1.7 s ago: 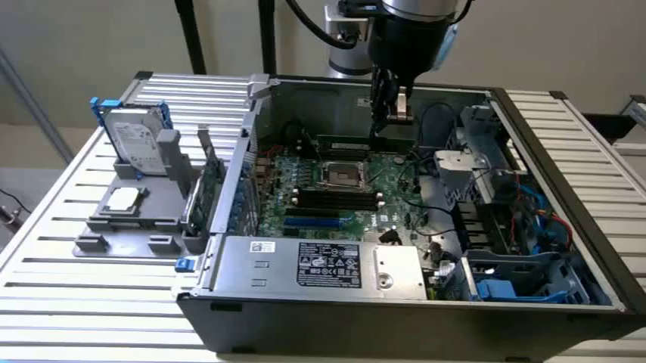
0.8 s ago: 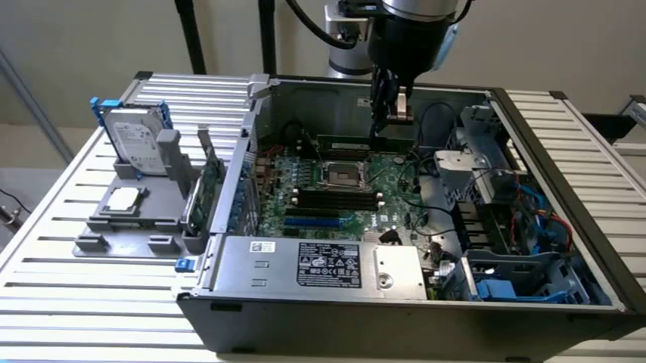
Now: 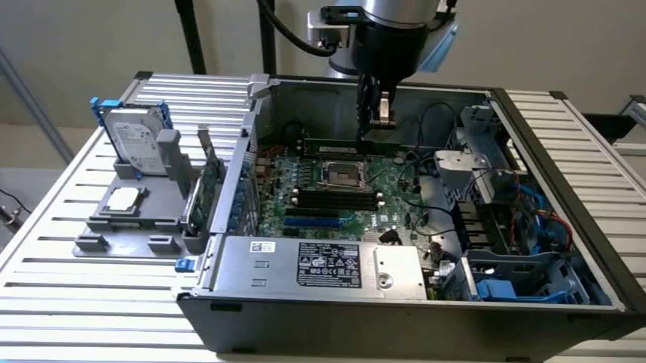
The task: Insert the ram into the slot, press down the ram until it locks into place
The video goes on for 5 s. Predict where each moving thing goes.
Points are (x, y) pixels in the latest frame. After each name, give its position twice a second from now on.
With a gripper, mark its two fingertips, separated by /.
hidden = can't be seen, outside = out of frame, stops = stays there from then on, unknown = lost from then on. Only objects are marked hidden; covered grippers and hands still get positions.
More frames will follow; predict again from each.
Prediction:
green RAM stick: (351, 148) (349, 153) (347, 157) (345, 161) (343, 165) (342, 170) (341, 174) (341, 178) (340, 183) (340, 186) (339, 189)
gripper: (360, 141)/(361, 142) (356, 145)/(356, 146) (355, 150)/(355, 151) (354, 154)/(354, 155) (353, 159)/(353, 160) (352, 163)/(352, 165) (351, 168)/(351, 169) (350, 172)/(350, 173) (349, 176)/(349, 177) (348, 180)/(348, 181) (347, 183)/(347, 185)

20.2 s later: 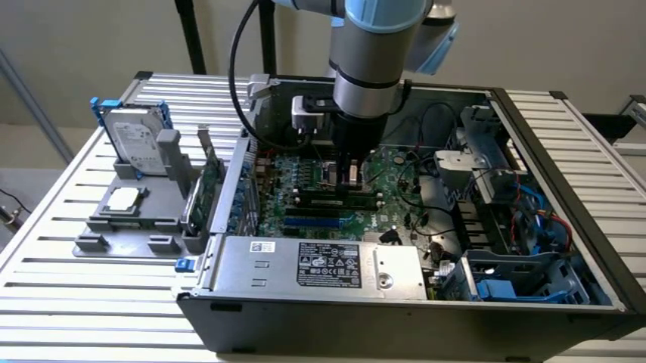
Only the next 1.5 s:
gripper: (338, 191)/(338, 191) (343, 181)/(343, 182) stops

